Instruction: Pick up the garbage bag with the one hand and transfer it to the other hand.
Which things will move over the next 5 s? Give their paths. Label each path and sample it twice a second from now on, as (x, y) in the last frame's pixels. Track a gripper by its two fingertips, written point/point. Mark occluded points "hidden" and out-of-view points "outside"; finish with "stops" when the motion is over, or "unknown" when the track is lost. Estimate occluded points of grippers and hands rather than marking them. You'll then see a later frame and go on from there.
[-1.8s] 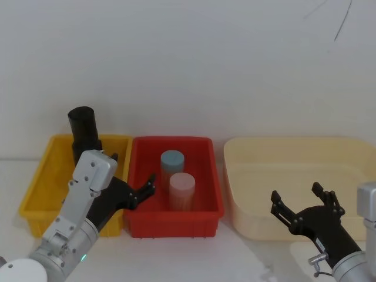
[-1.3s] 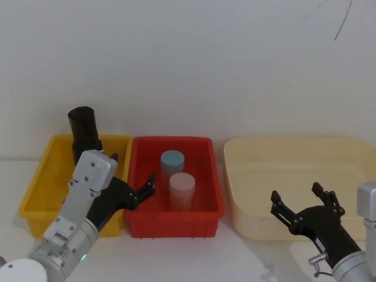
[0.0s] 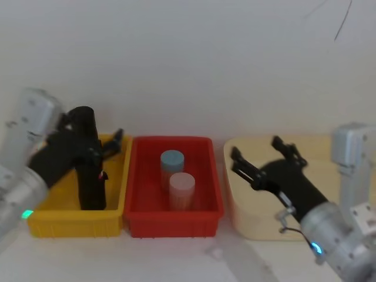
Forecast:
left gripper: (65, 116)/(120, 132) (0, 105)/(44, 124) (2, 116)/(43, 136) (31, 128)/(66, 152) (49, 142)/(83, 167) (69, 145)/(100, 169) (75, 141)/(106, 165) (81, 138)/(111, 161) (86, 135)/(115, 157) (90, 137)/(113, 155) (92, 138)/(109, 151)
right gripper: (234, 150)/(276, 139) (172, 133)/(213, 119) (160, 147)/(199, 133) (159, 156)/(196, 140) (158, 159)/(193, 143) (157, 164)/(192, 150) (159, 173)/(193, 158) (162, 181)/(195, 167) (165, 188)/(196, 174) (169, 186)/(195, 175) (171, 185)/(194, 175)

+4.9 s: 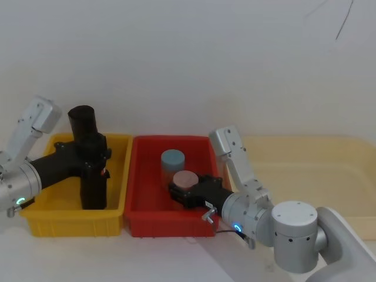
black garbage bag roll: (93, 172) (101, 154) (128, 108) (181, 63) (250, 50) (283, 49) (293, 50) (295, 50) stops
pink-lidded toothpick jar: (185, 190) (190, 178) (216, 147) (267, 123) (320, 134) (333, 171) (333, 179) stops
left gripper: (92, 139)/(109, 152) (99, 120)/(116, 134) (127, 72)/(143, 88) (180, 26)/(196, 42) (252, 12)/(267, 27) (288, 11)/(303, 26) (299, 12)/(313, 26) (301, 12)/(316, 27) stops
right gripper: (171, 186)/(194, 175) (176, 172)/(200, 162) (201, 140)/(226, 130) (251, 114)/(280, 104) (305, 123)/(335, 116) (324, 133)/(365, 129) (319, 124)/(362, 119) (298, 106)/(342, 95) (283, 88)/(327, 75) (278, 73)/(319, 61) (280, 62)/(312, 51)

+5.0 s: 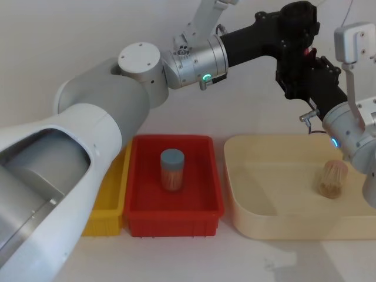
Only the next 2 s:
black garbage bag roll: (296, 49) (297, 47) (313, 57) (334, 113) (348, 157)
pink-lidded toothpick jar: (333, 179) (333, 179) (333, 179) (333, 179) (324, 177)
left gripper: (302, 12)/(318, 27) (301, 11)/(320, 29) (299, 9)/(324, 35) stops
right gripper: (280, 62)/(312, 51) (280, 60)/(311, 49) (297, 70)/(329, 60) (322, 89)/(356, 83) (345, 111)/(374, 108)

